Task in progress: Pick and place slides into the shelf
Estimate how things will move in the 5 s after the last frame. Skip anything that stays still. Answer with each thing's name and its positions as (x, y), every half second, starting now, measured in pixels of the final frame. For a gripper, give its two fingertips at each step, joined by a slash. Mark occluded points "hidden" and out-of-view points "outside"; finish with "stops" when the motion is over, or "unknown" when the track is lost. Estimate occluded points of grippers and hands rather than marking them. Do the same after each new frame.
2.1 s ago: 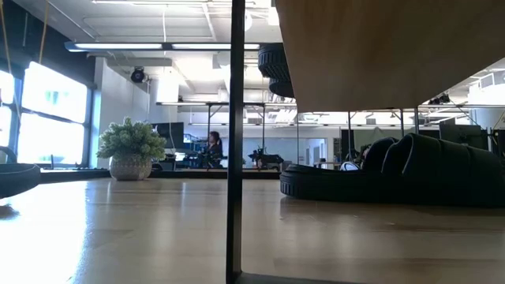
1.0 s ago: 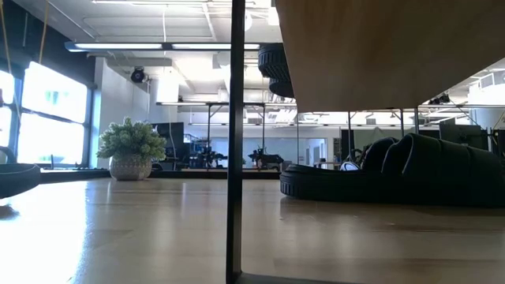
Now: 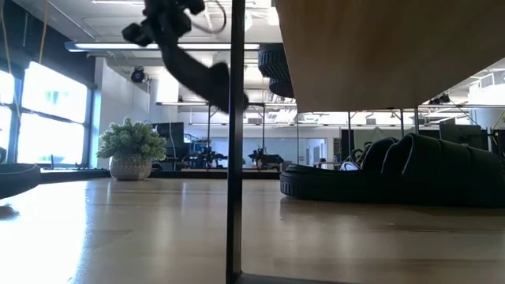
black slide sandal: (197, 69) (168, 71) (138, 73) (117, 81) (130, 111) (169, 123) (206, 152) (210, 167) (208, 176) (211, 182) (211, 183)
black robot gripper: (169, 52)/(180, 47) (147, 52)/(161, 47) (124, 52)/(142, 47) (109, 56)/(129, 52) (120, 82)/(140, 78) (148, 77)/(164, 73) (163, 100)/(176, 96) (112, 140)/(147, 136) (68, 163)/(124, 157) (69, 149)/(128, 137) (45, 130)/(114, 111)

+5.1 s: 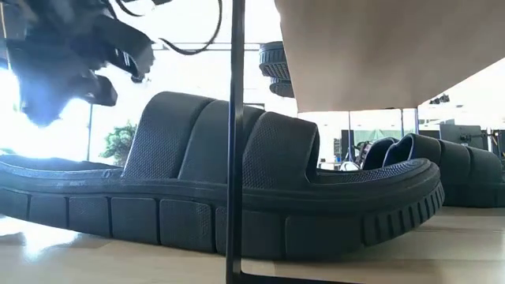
black slide sandal: hidden hidden hidden hidden hidden hidden hidden hidden hidden (2, 164) (26, 145)
black robot gripper: (39, 126)/(110, 106) (14, 133)/(39, 114) (42, 82)/(60, 70) (69, 31)/(81, 25) outside outside outside outside outside outside outside

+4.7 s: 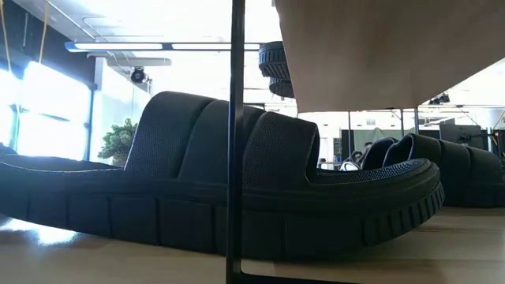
black slide sandal: (211, 183) (211, 183) (211, 183) (211, 183) (211, 183) (211, 183) (216, 186) (222, 188) (226, 189) (230, 189) (230, 189)
black slide sandal: (2, 164) (43, 133) (84, 102) (133, 82) (151, 119) (162, 140) (153, 157) (145, 167) (144, 168) stops
black robot gripper: outside outside outside (146, 71)/(158, 67) (159, 110)/(170, 107) (169, 132)/(180, 127) (152, 151)/(200, 133) (141, 162)/(213, 133) (145, 162)/(215, 132) (149, 162)/(217, 130) (148, 126)/(194, 106)

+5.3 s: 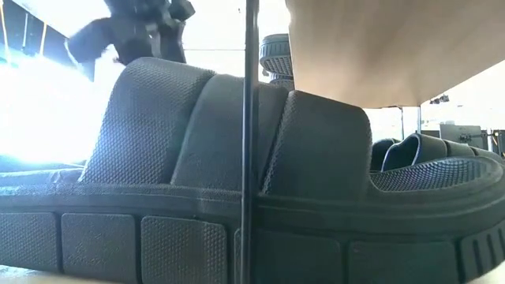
black slide sandal: (230, 189) (230, 189) (230, 189) (231, 189) (233, 189) (236, 189) (244, 189) (254, 189) stops
black slide sandal: (142, 170) (142, 170) (142, 170) (143, 170) (147, 170) (152, 170) (186, 170) (229, 170) stops
black robot gripper: (146, 99)/(178, 88) (82, 26)/(87, 22) (45, 100)/(53, 97) (21, 161)/(33, 159) (48, 167)/(61, 165) (75, 173)/(90, 171) (91, 177)/(110, 174) (99, 180)/(122, 175) stops

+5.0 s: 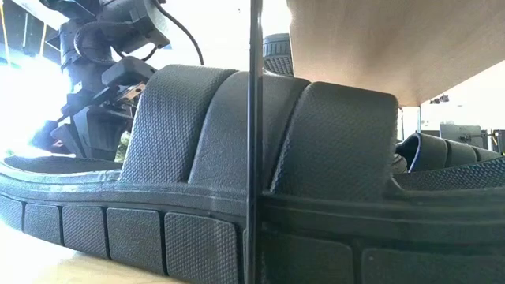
black slide sandal: (255, 189) (258, 189) (282, 186) stops
black slide sandal: (229, 170) (239, 170) (285, 171) (301, 166) (292, 170) (292, 170) (309, 170) (343, 170) (383, 170) (393, 170) (396, 170)
wooden shelf with black metal frame: (387, 107) (378, 107) (369, 108) stops
black robot gripper: (96, 180)/(120, 175) (113, 179)/(133, 174) (148, 173)/(163, 169) (154, 169)/(166, 166) (140, 151)/(147, 149) (123, 158)/(131, 156) (135, 167)/(145, 164) (162, 161)/(171, 157) (188, 155)/(197, 151) (134, 147)/(140, 141) (59, 137)/(62, 131)

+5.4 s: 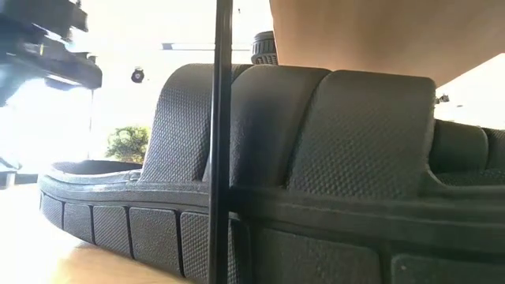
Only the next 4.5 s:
black slide sandal: (280, 186) (280, 186) (280, 186) (331, 183) (379, 170) (387, 189) (382, 187) (384, 187) (398, 191) (413, 196)
black robot gripper: (0, 130)/(0, 122) (34, 162)/(42, 157) (65, 181)/(76, 178) (66, 192)/(79, 189) (93, 142)/(109, 139) (117, 186)/(130, 181) (86, 168)/(97, 164) (75, 160)/(85, 157) (94, 168)/(106, 164) (112, 177)/(126, 172)

